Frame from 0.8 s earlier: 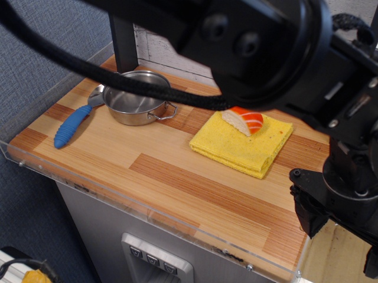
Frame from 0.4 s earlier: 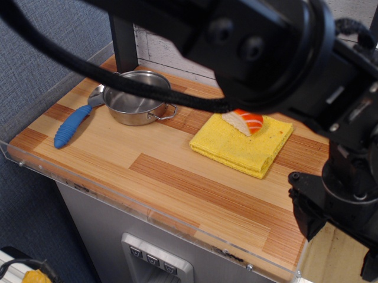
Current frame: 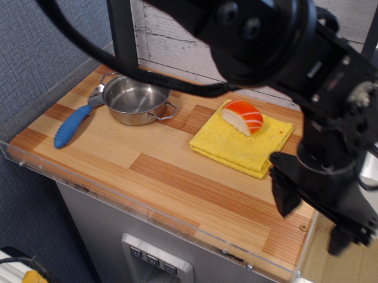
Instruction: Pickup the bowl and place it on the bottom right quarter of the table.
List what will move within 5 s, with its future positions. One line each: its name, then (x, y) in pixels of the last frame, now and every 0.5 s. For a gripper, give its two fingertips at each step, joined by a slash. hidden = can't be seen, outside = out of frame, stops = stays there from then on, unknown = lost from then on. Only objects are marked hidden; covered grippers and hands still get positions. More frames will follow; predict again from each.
small steel pot with two handles: (137, 98) (137, 98) (137, 98) (137, 98) (137, 98) (137, 98) (135, 97) (129, 93) (129, 94) (145, 91) (151, 121)
black robot gripper: (283, 216)/(334, 254) (221, 166)/(256, 197) (159, 136)/(181, 164) (126, 108)/(133, 132) (124, 102)/(127, 124) (126, 104)/(126, 124) (127, 109)/(126, 127) (126, 111)/(126, 119) (128, 107)/(128, 113) (143, 105)/(144, 110) (152, 137)/(155, 143)

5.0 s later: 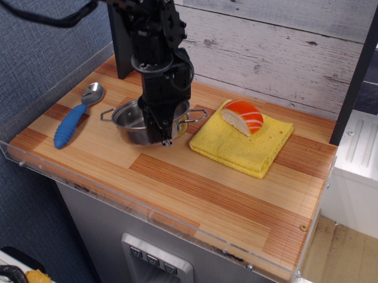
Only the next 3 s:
small steel pot with two handles: (151, 121) (134, 160) (147, 174) (168, 178) (177, 181) (180, 182) (180, 183)
black robot gripper: (152, 137)/(155, 143) (146, 181)/(151, 188) (163, 202)/(168, 209) (182, 208)/(186, 215) (186, 212)/(190, 221) (177, 206)/(193, 230) (158, 189)/(188, 225)

